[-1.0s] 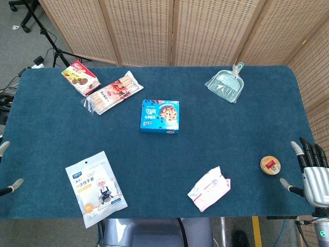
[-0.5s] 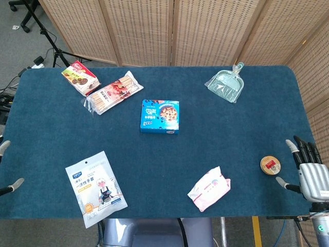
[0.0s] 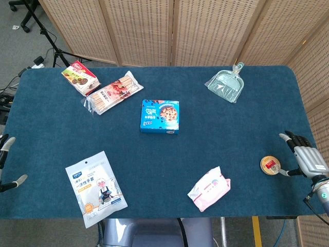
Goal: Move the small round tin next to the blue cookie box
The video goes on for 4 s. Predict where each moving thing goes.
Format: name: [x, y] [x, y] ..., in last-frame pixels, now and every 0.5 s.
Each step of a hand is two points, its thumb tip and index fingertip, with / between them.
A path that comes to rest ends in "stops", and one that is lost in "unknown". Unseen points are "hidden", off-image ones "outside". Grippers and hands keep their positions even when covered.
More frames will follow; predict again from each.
small round tin: [270, 165] [270, 165] [270, 165] [262, 158] [236, 130] [207, 117] [193, 118] [190, 118] [190, 118]
left robot hand: [26, 175]/[14, 138] [28, 175]/[17, 138] [28, 175]/[17, 138] [29, 174]/[17, 137] [29, 174]/[17, 136] [29, 173]/[18, 136] [27, 171]/[14, 133] [27, 171]/[15, 133] [31, 172]/[20, 134]
right robot hand: [276, 167]/[280, 134] [276, 180]/[272, 148] [271, 178]/[266, 153] [261, 169]/[257, 147] [235, 141]/[232, 119] [207, 128]/[204, 107] [193, 127]/[189, 99] [198, 125]/[192, 96] [240, 140]/[241, 105]

